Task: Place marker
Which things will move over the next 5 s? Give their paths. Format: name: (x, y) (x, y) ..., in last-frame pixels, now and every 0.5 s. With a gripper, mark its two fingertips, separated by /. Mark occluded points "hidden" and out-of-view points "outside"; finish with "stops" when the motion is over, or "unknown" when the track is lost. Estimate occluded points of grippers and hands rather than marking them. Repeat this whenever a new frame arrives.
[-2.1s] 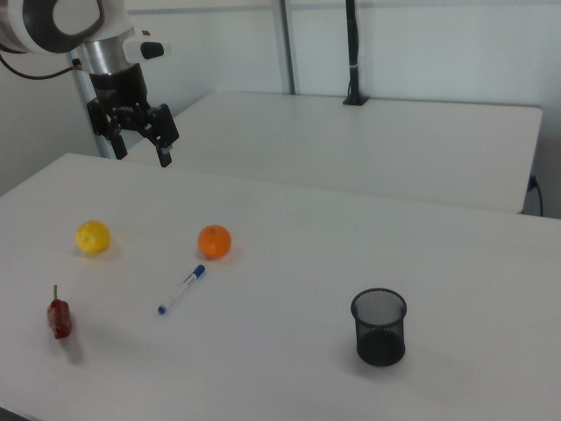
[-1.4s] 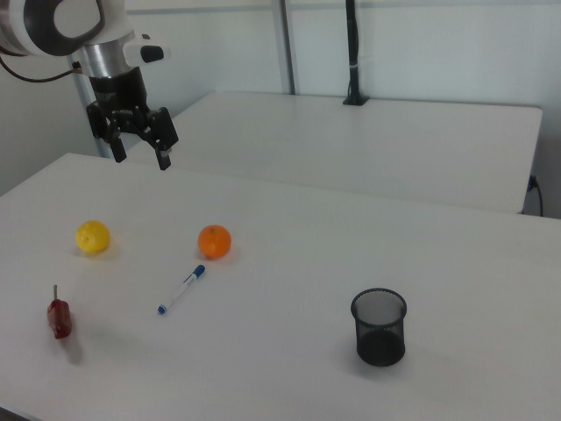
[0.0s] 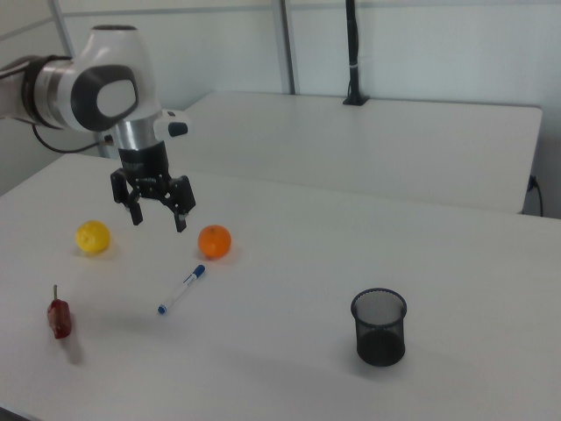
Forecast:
blue and white marker: (181, 289) (181, 289) (181, 289) (181, 289) (182, 286) (184, 276) (185, 266) (195, 247) (211, 220) (228, 193) (269, 197)
gripper: (180, 230)/(140, 224) (198, 251)/(161, 245) (201, 270)/(166, 265) (202, 281)/(172, 274) (195, 286)/(177, 283) (190, 286)/(184, 284) (191, 273)/(185, 272) (192, 243)/(186, 242) (188, 206)/(182, 204) (224, 187)/(218, 185) (297, 171)/(290, 169)

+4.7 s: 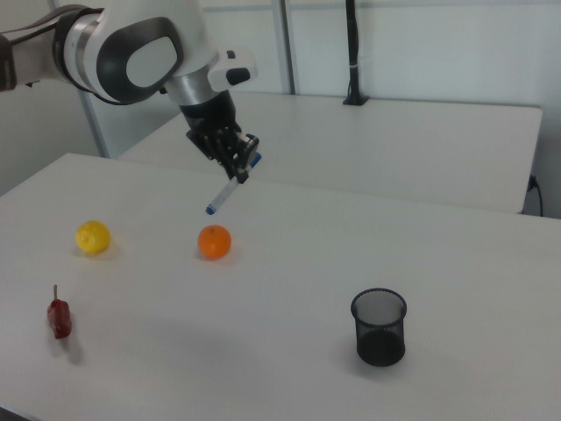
blue and white marker: (233, 184) (286, 204) (338, 223) (389, 243) (388, 264) (387, 284) (386, 297) (385, 310) (385, 319) stops
gripper: (242, 180)/(236, 178) (322, 175)/(315, 173) (371, 207)/(364, 205) (396, 236)/(389, 234) (394, 262)/(387, 260) (394, 277)/(386, 274) (402, 280)/(381, 272) (416, 270)/(376, 255) (380, 233)/(341, 216) (292, 192)/(253, 174) (211, 165)/(171, 148)

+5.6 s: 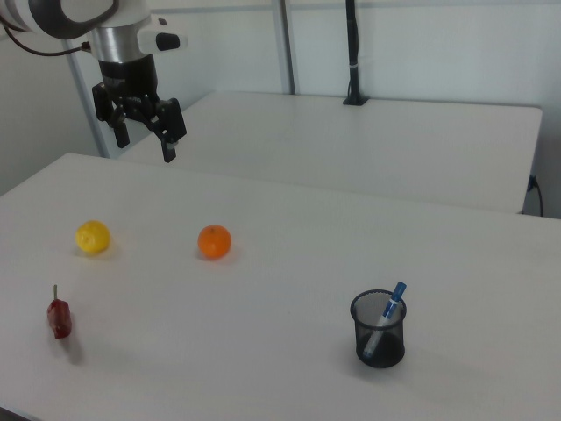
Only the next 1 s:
gripper: (169, 159)/(126, 146) (174, 170)/(133, 162) (186, 170)/(143, 163)

